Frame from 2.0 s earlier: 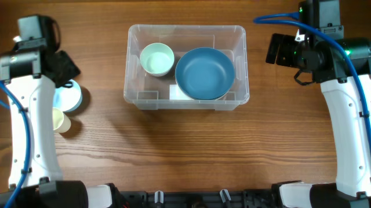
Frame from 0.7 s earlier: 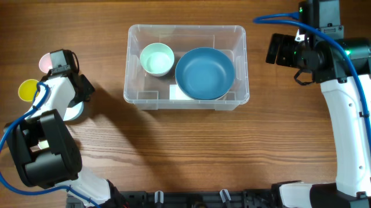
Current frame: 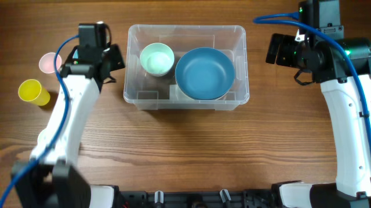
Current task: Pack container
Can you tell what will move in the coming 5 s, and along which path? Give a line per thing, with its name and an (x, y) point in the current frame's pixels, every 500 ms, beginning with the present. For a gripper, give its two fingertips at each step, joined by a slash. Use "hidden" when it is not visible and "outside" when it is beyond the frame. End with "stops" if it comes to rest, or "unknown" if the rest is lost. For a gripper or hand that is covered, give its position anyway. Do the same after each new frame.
light blue bowl: (83, 58) (124, 55) (157, 54) (155, 57) (155, 57) stops
robot's left gripper: (111, 54)/(111, 54) (168, 54)/(168, 55) (174, 57)/(174, 57) (159, 54)/(175, 58) (165, 50)/(165, 50) (159, 62)/(159, 62) (158, 63)/(158, 63) (104, 97)/(139, 89) (66, 140)/(90, 114) (45, 146)/(58, 122) (56, 139)/(70, 119)

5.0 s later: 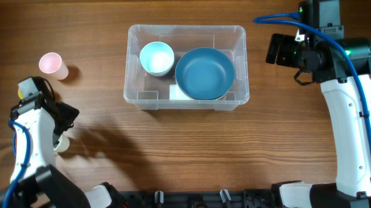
cream cup: (53, 140) (54, 139) (55, 141) (54, 138) (63, 110) (123, 57) hidden hidden hidden hidden (159, 79)
robot's left gripper: (56, 139)/(70, 119) (62, 135)/(69, 126) (62, 136)/(67, 130) (64, 133)/(64, 133) (57, 92)/(57, 92) (146, 57)/(146, 57) (168, 77)/(168, 77) (162, 78)/(162, 78) (164, 84)/(164, 84) (161, 84)/(168, 85) (154, 65)/(168, 66)

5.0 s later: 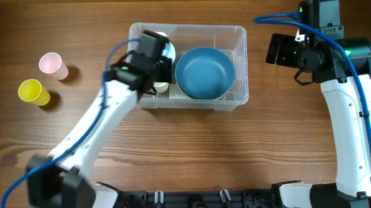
pink cup: (53, 66) (53, 66) (53, 66) hidden hidden hidden hidden hidden hidden (159, 79) (159, 79)
robot's left gripper: (154, 65)/(168, 66) (36, 58)/(58, 47) (48, 60)/(68, 55) (57, 66)/(72, 63) (63, 65)/(65, 64) (65, 61)/(65, 61) (132, 48)/(132, 48) (166, 75)/(166, 75) (169, 68)/(169, 68) (160, 66)/(174, 70) (127, 62)/(142, 63)

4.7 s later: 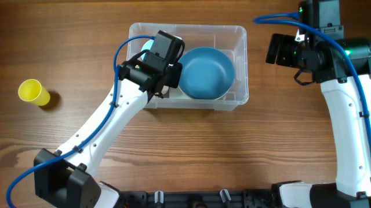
yellow cup: (34, 92) (34, 92) (34, 92) (34, 92) (27, 78) (143, 57) hidden hidden (159, 77) stops
robot's left gripper: (160, 66)/(174, 70) (80, 62)/(100, 59) (13, 87)/(31, 74) (42, 97)/(52, 90) (41, 72)/(41, 72) (151, 59)/(151, 59) (169, 73)/(169, 73) (166, 74)/(168, 75) (121, 62)/(142, 60) (62, 68)/(92, 56) (62, 68)/(92, 56)

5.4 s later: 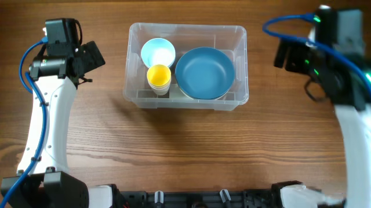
robot's left gripper: (62, 68)/(92, 56) (62, 68)/(92, 56) (62, 68)/(92, 56) (62, 68)/(92, 56) (62, 68)/(92, 56) (62, 68)/(92, 55) (62, 68)/(92, 55) (62, 68)/(92, 56) (62, 68)/(92, 55) (5, 90)/(49, 70) outside/(30, 165)
robot's right gripper: (283, 48)/(323, 56) (352, 132)/outside (308, 108)/(344, 114) (280, 101)/(309, 106) (268, 105)/(299, 105) (265, 106)/(296, 106) stops

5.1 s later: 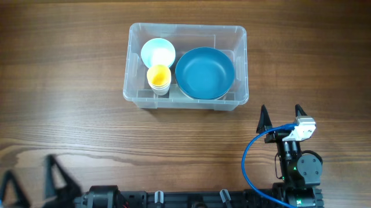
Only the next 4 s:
robot's left gripper: (7, 168)/(48, 152) (67, 115)/(101, 109) (89, 111)/(119, 109) (99, 111)/(130, 114) stops

